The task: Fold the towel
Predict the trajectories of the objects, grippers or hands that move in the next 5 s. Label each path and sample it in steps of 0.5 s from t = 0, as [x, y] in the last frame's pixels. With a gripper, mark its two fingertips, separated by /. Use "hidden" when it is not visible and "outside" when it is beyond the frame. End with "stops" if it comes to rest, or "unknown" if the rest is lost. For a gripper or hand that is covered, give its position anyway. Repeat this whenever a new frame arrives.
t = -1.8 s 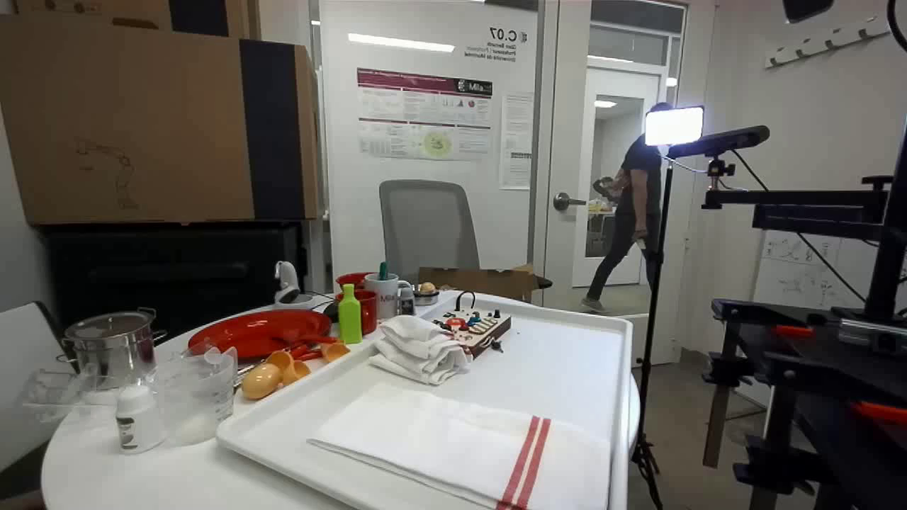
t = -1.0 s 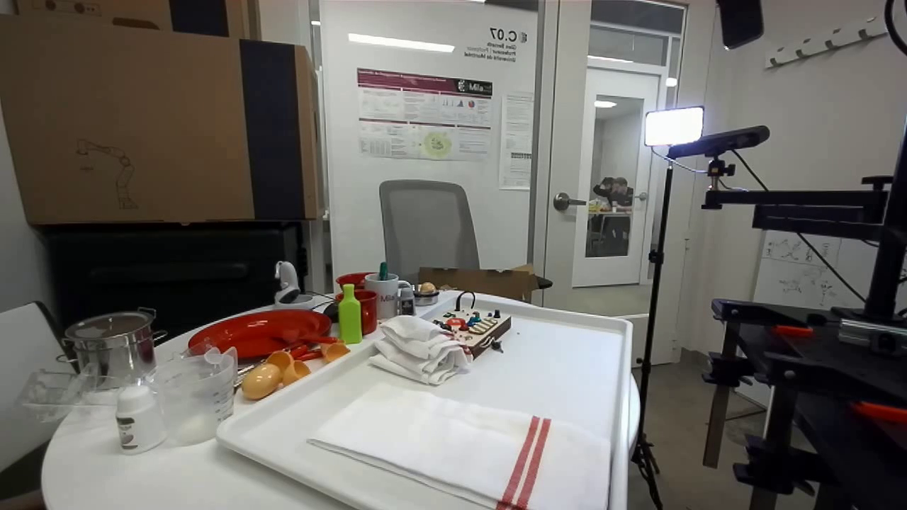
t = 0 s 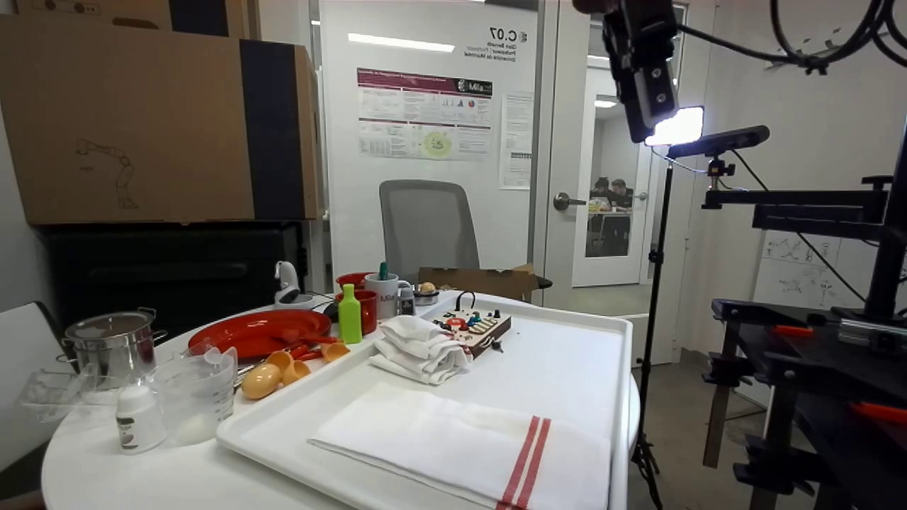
gripper: [641, 141]/[657, 127] [617, 157]/[626, 154] [590, 180]/[602, 178] [525, 210]/[529, 217] [467, 210]/[463, 207] [466, 205]/[459, 190] [463, 230]/[456, 225] [474, 295]/[454, 311] [436, 311]/[410, 329] [403, 326]/[386, 353] [414, 330]/[401, 358]

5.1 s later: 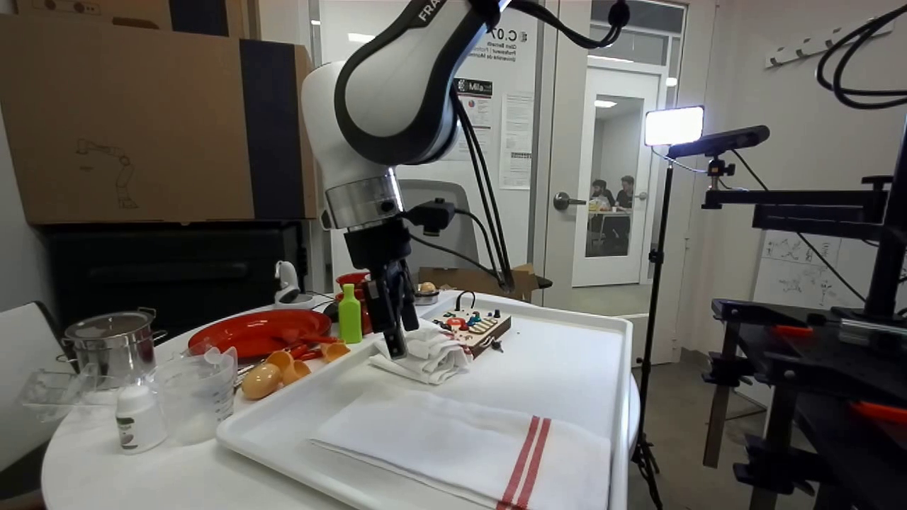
white towel with red stripes: [471, 448] [471, 448] [471, 448] [471, 448] [471, 448] [471, 448] [471, 448] [457, 442] [439, 435] [439, 430] [453, 429]
gripper: [412, 330]/[401, 358] [387, 330]/[397, 354] [360, 388]/[392, 411] [343, 389]/[377, 410] [337, 390]/[373, 409] [345, 402]/[372, 417] [353, 407]/[359, 410] [353, 405]/[354, 406] [340, 361]/[341, 362] [380, 359]/[381, 360] [412, 335]/[413, 336]

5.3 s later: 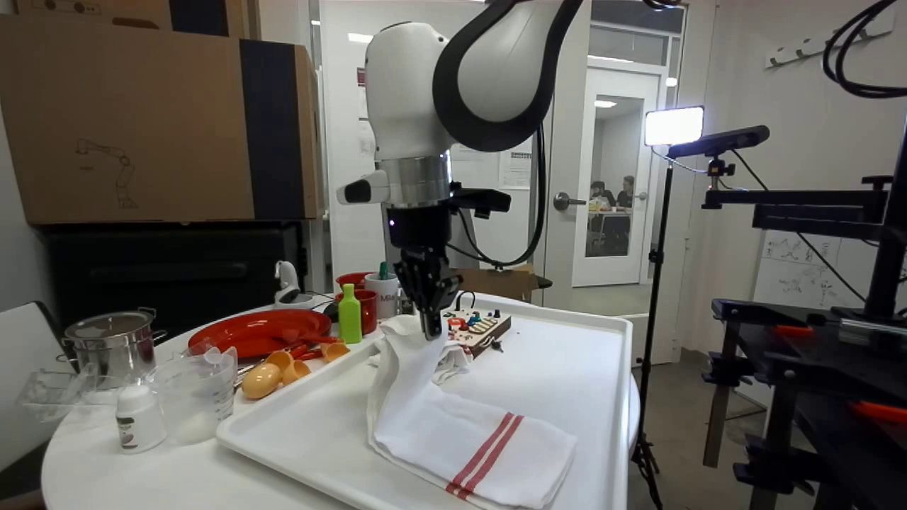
white towel with red stripes: [461, 428] [470, 434] [480, 442] [489, 443] [489, 445] [491, 447] stops
gripper: [429, 336]/[430, 337] [456, 354]/[457, 355] [493, 379]/[494, 379] [522, 385]/[522, 386] [522, 405]/[523, 406] [528, 410]/[529, 412] [547, 418]/[548, 419] [546, 415]/[557, 427] [533, 398]/[565, 428] [494, 369]/[523, 401] [450, 348]/[463, 381]

